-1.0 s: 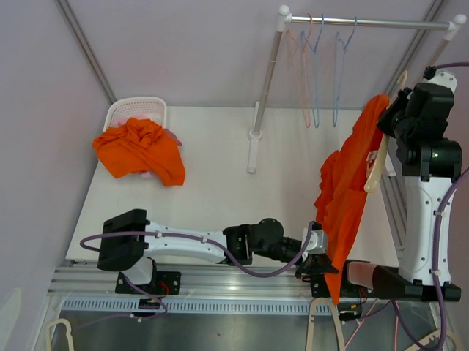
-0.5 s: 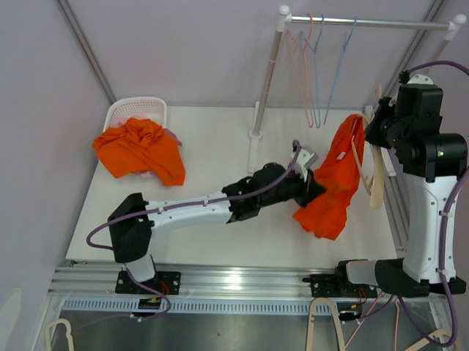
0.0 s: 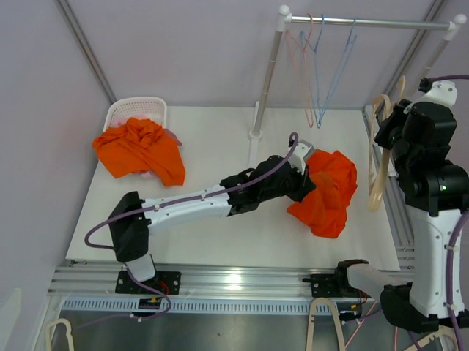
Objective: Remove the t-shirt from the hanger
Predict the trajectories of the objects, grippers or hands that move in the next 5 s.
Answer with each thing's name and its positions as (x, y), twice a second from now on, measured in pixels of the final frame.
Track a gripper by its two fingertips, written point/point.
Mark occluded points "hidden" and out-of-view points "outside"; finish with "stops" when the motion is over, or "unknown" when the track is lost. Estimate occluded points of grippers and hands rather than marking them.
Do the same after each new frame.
orange t-shirt: (325, 192) (273, 136) (149, 114) (144, 123) (147, 140) (148, 147) stops
beige plastic hanger: (382, 148) (363, 87) (367, 72) (365, 63) (366, 66) (361, 72) (360, 75) (364, 75) (365, 73) stops
robot's left gripper: (315, 185)/(315, 185) (238, 30)/(238, 30) outside (115, 10)/(115, 10) (128, 86)/(128, 86) (129, 111)/(129, 111) (133, 132)/(144, 116) (134, 137)/(148, 118) (115, 127)/(131, 105) (99, 117)/(122, 96) (114, 158)/(141, 148)
robot's right gripper: (383, 122)/(387, 123) (366, 63)/(369, 64) (372, 47)/(375, 48) (370, 42)/(372, 43) (369, 47)/(371, 48) (363, 58)/(365, 59) (358, 60)/(361, 61) (351, 63)/(364, 69) (358, 56)/(384, 68) (361, 76)/(390, 89) (344, 128)/(372, 132)

